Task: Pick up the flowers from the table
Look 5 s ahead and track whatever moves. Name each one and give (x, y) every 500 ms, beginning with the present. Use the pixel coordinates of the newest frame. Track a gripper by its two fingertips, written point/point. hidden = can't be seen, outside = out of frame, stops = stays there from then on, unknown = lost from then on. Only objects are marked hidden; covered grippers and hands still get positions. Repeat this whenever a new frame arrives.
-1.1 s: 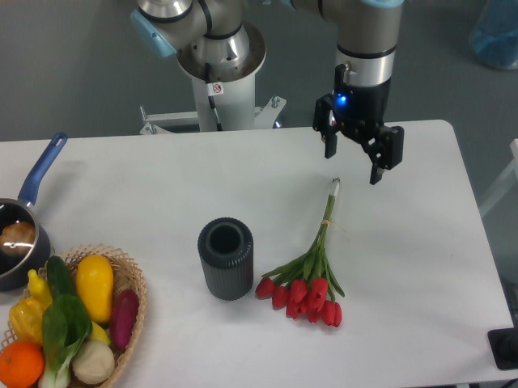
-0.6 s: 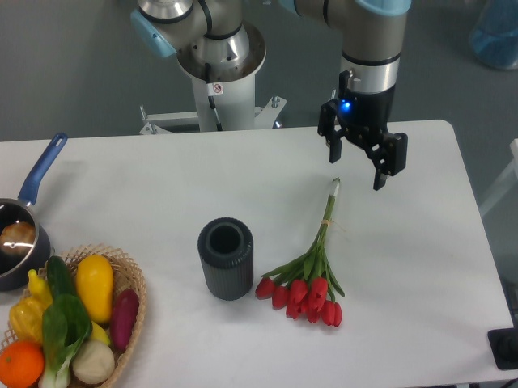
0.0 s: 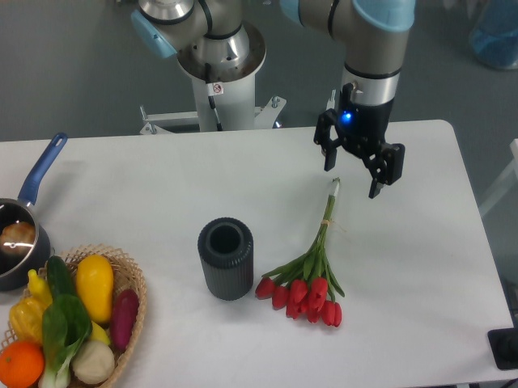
gripper: (373, 192)/(332, 168) (376, 202)/(337, 177) (361, 218)/(325, 190) (344, 232)/(309, 206) (336, 241)/(300, 218) (331, 252)/(294, 230) (333, 261)/(296, 239) (329, 263)/(297, 244) (327, 262)/(300, 246) (325, 259)/(306, 248) (322, 258)/(308, 250)

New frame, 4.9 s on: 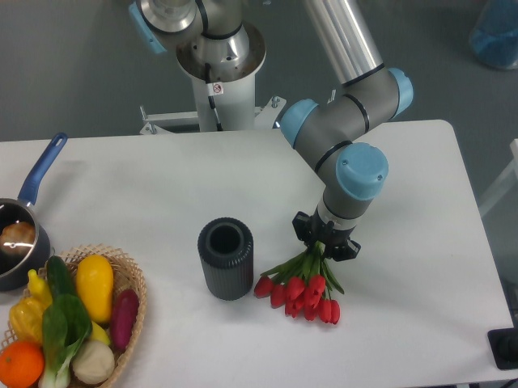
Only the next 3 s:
bunch of red tulips: (309, 269) (309, 269) (311, 268) (293, 266) (268, 264) (240, 247) (224, 232)
gripper: (322, 258)/(308, 250) (322, 257)/(309, 250) (326, 257)/(312, 249) (330, 253)/(315, 245) (308, 247)/(291, 237) (274, 228)/(255, 217) (258, 210)/(239, 198)

